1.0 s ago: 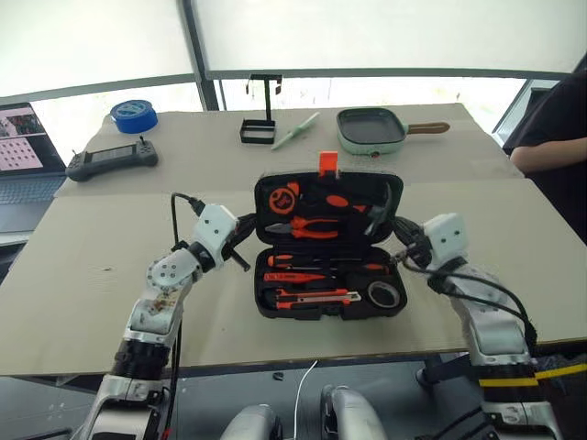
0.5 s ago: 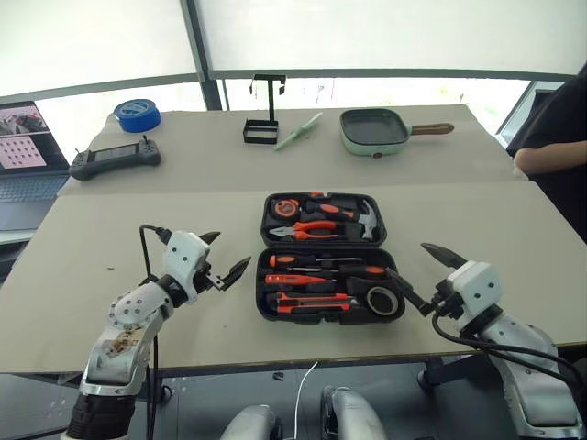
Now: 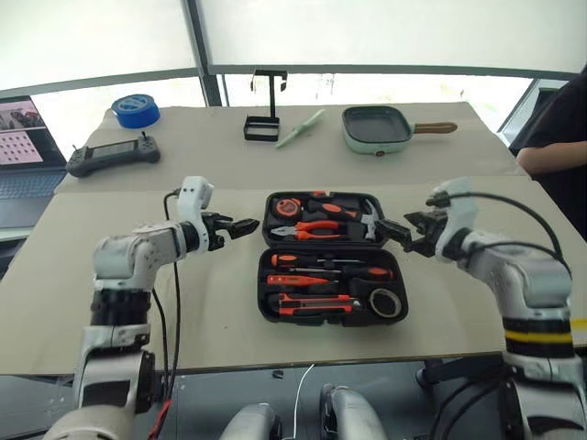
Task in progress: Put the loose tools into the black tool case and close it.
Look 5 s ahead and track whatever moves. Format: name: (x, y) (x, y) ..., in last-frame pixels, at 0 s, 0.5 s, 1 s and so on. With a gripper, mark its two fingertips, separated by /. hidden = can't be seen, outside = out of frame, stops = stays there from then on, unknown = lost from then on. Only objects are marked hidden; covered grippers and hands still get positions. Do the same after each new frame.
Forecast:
black tool case: (329, 258) (326, 257) (329, 256) (328, 228) (327, 247) (326, 273) (330, 279) (333, 269) (337, 265) stops
left gripper: (233, 219)/(260, 222) (278, 223)/(271, 228) (271, 218)/(271, 224) (262, 196)/(266, 200) (253, 213)/(257, 220) (226, 229)/(241, 241) (238, 218)/(246, 231) (268, 243)/(270, 249) (311, 235)/(313, 240) (329, 254)/(329, 259) (331, 253)/(331, 257)
right gripper: (374, 223)/(404, 215) (372, 224)/(377, 228) (377, 218)/(380, 223) (384, 201)/(388, 197) (391, 229)/(397, 223) (392, 282)/(405, 275) (379, 340)/(382, 335) (378, 299)/(379, 295) (390, 292)/(392, 289) (377, 297)/(378, 294) (361, 305)/(363, 302)

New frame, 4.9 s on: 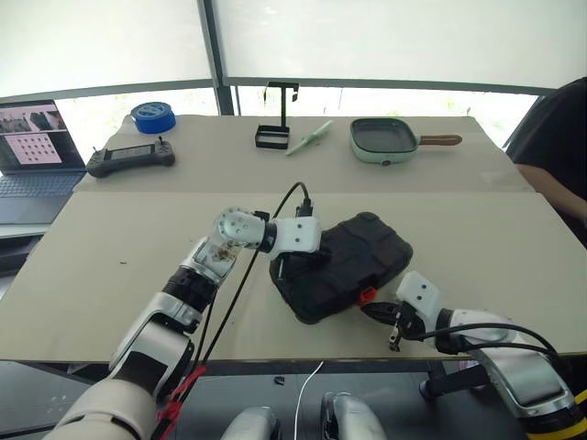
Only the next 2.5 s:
black tool case: (340, 267) (333, 259) (331, 258) (329, 256) (322, 254) (319, 253)
right gripper: (360, 309)/(362, 306) (363, 289)/(365, 285) (365, 284)/(367, 280) (366, 280)/(368, 277) (358, 274)/(360, 272) (354, 268)/(356, 265)

